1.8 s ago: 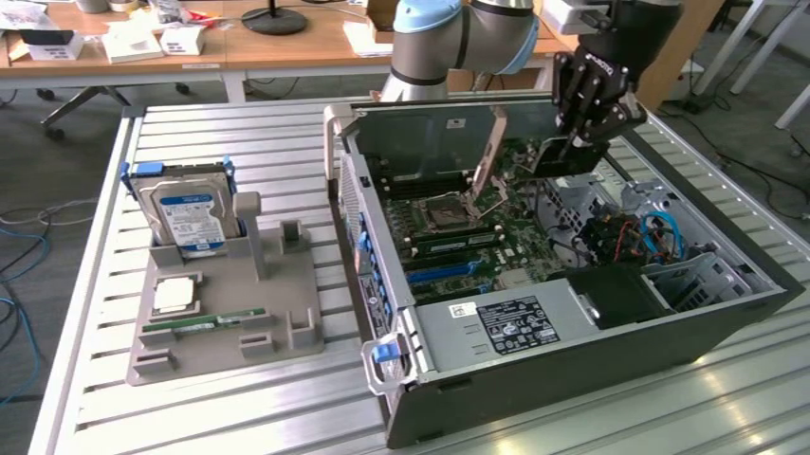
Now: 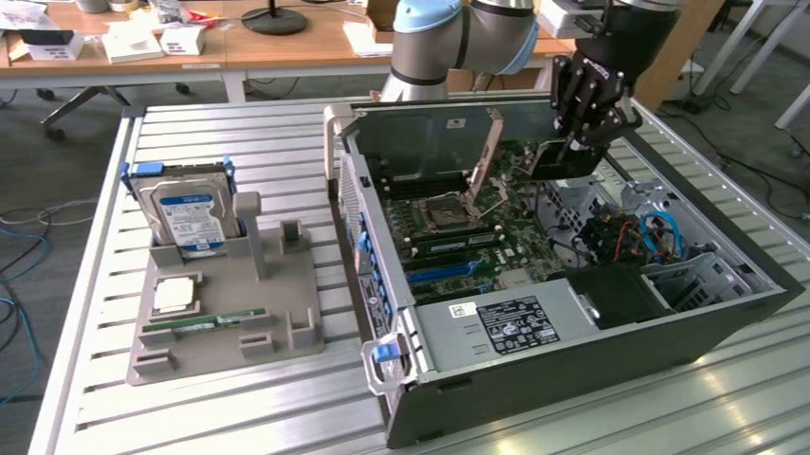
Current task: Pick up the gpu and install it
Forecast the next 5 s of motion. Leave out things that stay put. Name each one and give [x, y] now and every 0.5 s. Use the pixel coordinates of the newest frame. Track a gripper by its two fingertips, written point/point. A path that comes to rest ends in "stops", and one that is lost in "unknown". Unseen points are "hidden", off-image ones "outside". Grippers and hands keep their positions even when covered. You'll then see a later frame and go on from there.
graphics card with metal bracket: [537, 161] [530, 161] [524, 162] [518, 163] [509, 164] [501, 165] [495, 166] [492, 169] [491, 172] [489, 176] [488, 180]
gripper: [557, 151]/[564, 160] [553, 152]/[559, 160] [543, 153]/[549, 162] [535, 153]/[542, 162] [528, 154]/[534, 163] [520, 155]/[526, 164] [515, 156]/[520, 165] [511, 159]/[517, 168] [510, 163]/[515, 173] [508, 167]/[514, 177] [507, 171]/[512, 180]

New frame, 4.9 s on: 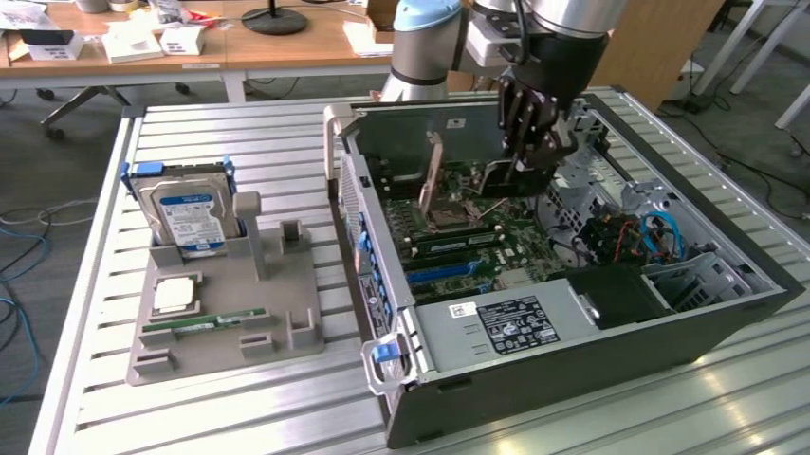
graphics card with metal bracket: [489, 179] [488, 182] [487, 185] [486, 188] [486, 191] [485, 193] [484, 194] [483, 196] [483, 198] stops
gripper: [507, 170]/[513, 180] [506, 174]/[511, 183] [505, 177]/[510, 186] [504, 180]/[509, 189] [503, 182]/[508, 191] [502, 184]/[507, 194] [502, 186]/[507, 195] [503, 187]/[508, 196] stops

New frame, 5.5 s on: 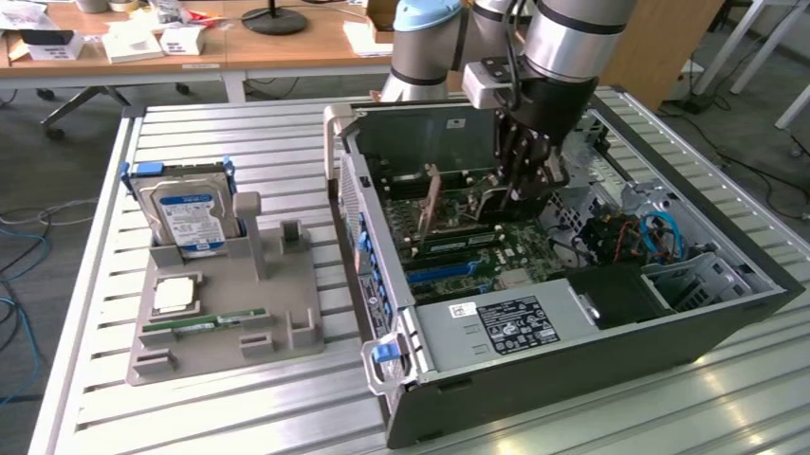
graphics card with metal bracket: [483, 206] [483, 208] [482, 210] [481, 211] [481, 212] [480, 213] [479, 216] stops

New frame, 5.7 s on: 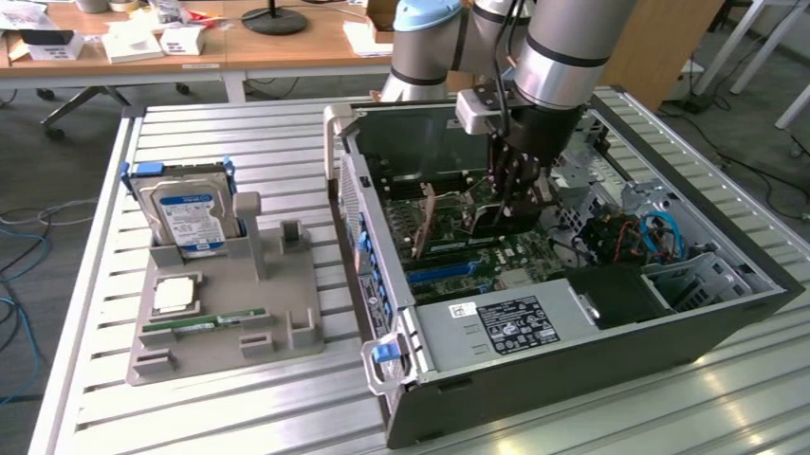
graphics card with metal bracket: [476, 222] [476, 222] [473, 223] [467, 224] [466, 225] [465, 226] [465, 227] [463, 230] [462, 232] stops
gripper: [497, 212]/[502, 221] [497, 212]/[501, 221] [494, 213]/[499, 222] [488, 214]/[493, 223] [487, 214]/[492, 223] [487, 215]/[492, 224] [486, 217]/[490, 226] [484, 219]/[489, 228] [483, 221]/[488, 231] stops

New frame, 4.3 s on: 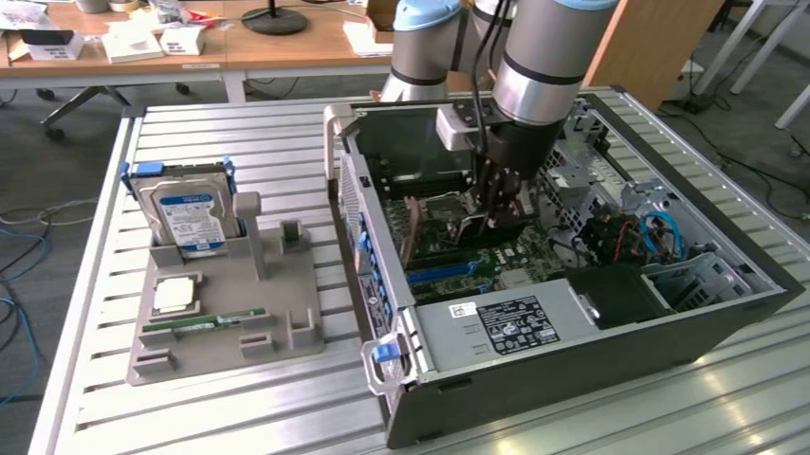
gripper: [482, 223]/[486, 232] [480, 225]/[484, 234] [478, 226]/[482, 235] [475, 227]/[479, 236] [474, 227]/[478, 237] [474, 229]/[479, 238] [473, 229]/[478, 239] [470, 230]/[475, 239] stops

